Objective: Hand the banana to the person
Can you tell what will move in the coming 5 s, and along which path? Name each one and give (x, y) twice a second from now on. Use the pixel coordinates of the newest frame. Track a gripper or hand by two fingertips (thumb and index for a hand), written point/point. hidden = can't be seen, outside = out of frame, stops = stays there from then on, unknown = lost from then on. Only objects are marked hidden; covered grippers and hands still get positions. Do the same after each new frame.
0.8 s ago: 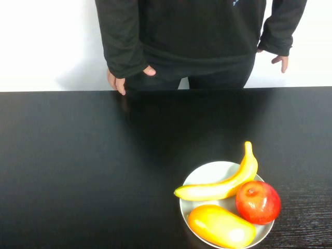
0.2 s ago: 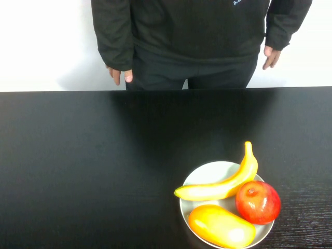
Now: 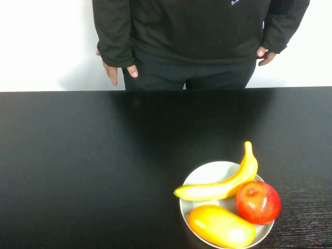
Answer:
yellow banana: (224, 184) (224, 184) (224, 184) (224, 184) (224, 184) (224, 184) (224, 184) (227, 185) (243, 170) (268, 128) (271, 73)
white bowl: (227, 205) (227, 205) (227, 205) (227, 205) (227, 205) (227, 205) (227, 205) (231, 206) (234, 206) stops
red apple: (258, 202) (258, 202) (258, 202) (258, 202) (258, 202) (258, 202) (260, 203) (264, 202) stops
yellow-orange mango: (222, 226) (222, 226) (222, 226) (222, 226) (222, 226) (222, 226) (222, 226) (226, 227) (230, 228) stops
human hand on the left: (135, 76)/(115, 85) (116, 83)/(118, 87) (126, 78)/(122, 89) (126, 79)/(124, 86) (125, 79)/(126, 84) (125, 79)/(127, 81) (125, 79)/(127, 81) (124, 79)/(127, 81) (120, 79)/(123, 80) (118, 85)/(144, 101) (126, 89)/(186, 133)
human hand on the right: (260, 55)/(259, 65) (261, 53)/(265, 60) (260, 54)/(262, 61) (259, 54)/(261, 61) (258, 55)/(260, 61) (257, 55)/(258, 61) (257, 55)/(258, 61) (257, 56)/(259, 63) outside outside outside
robot's right gripper: outside outside outside outside (326, 199)/(326, 199) (236, 194)/(237, 180) (228, 202)/(224, 182) (226, 206)/(222, 186) (225, 200)/(222, 187) (247, 152)/(252, 136) (258, 97)/(268, 80)

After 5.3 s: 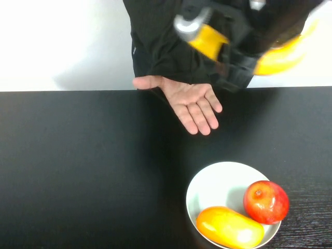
yellow banana: (250, 53) (186, 77) (181, 79) (174, 82) (175, 84) (169, 86) (165, 83) (163, 83) (164, 83) (164, 83) (162, 85)
human hand on the left: (134, 82)/(193, 132) (129, 97)/(178, 125) (130, 101)/(172, 115) (128, 105)/(170, 101) (120, 100)/(169, 94) (121, 105)/(164, 96) (119, 103)/(161, 92) (117, 104)/(159, 92) (119, 104)/(160, 91) (118, 104)/(159, 91) (117, 106)/(159, 93)
robot's right gripper: (223, 72)/(231, 55) (169, 94)/(174, 80) (172, 98)/(180, 76) (190, 36)/(197, 30) (270, 122)/(270, 121) (311, 141)/(312, 141) outside outside outside outside outside

